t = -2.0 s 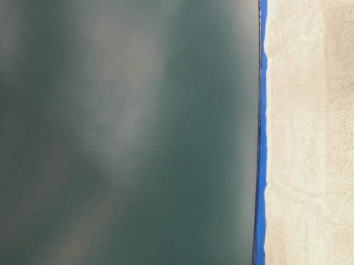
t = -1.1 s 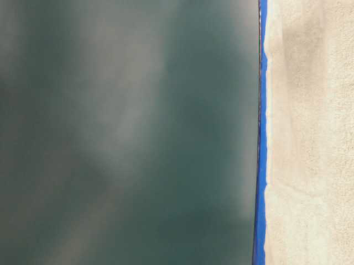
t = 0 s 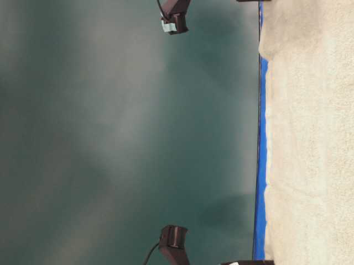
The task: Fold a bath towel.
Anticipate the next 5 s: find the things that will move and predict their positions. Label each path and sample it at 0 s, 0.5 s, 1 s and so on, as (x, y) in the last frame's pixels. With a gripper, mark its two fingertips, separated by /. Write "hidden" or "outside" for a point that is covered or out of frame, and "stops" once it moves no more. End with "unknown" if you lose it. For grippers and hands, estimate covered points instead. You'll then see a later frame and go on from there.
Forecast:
cream bath towel: (310, 132) (300, 137) (270, 135) (302, 130) (334, 125) (342, 121) (344, 118) (346, 114) stops
left gripper: (274, 262)/(274, 264) (233, 264)/(233, 264) outside outside outside outside outside outside outside outside outside

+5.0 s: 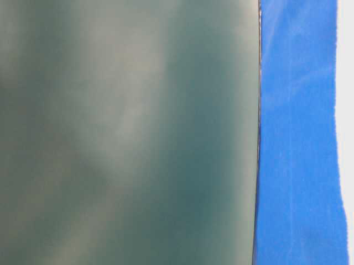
cream bath towel: (346, 113) (326, 130) (239, 128) (202, 141) (177, 132) (277, 127) (308, 105) (313, 104) stops
right gripper: outside outside outside outside outside outside (236, 51)/(237, 46) (232, 47)/(232, 42) (219, 28)/(220, 24) outside outside

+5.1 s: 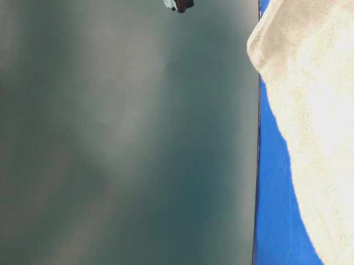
cream bath towel: (315, 106) (314, 103) (312, 117) (314, 127) (315, 136) (316, 144) stops
right gripper: outside outside (285, 84)/(287, 77) (264, 100)/(264, 87) (243, 116)/(241, 96) (221, 117)/(220, 94) (202, 63)/(204, 47) (187, 21)/(192, 10) (192, 21)/(197, 11) (195, 20)/(200, 10) outside

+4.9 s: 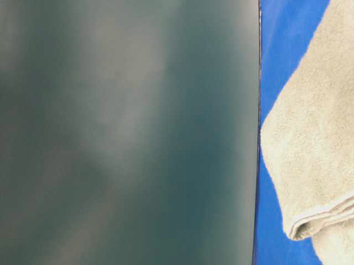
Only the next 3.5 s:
cream bath towel: (316, 144) (309, 145) (301, 146) (299, 133) (301, 138) (305, 135) stops
left gripper: outside outside outside (239, 36)/(246, 51) (244, 42)/(254, 62) (241, 36)/(246, 39) (113, 135)/(128, 133) outside

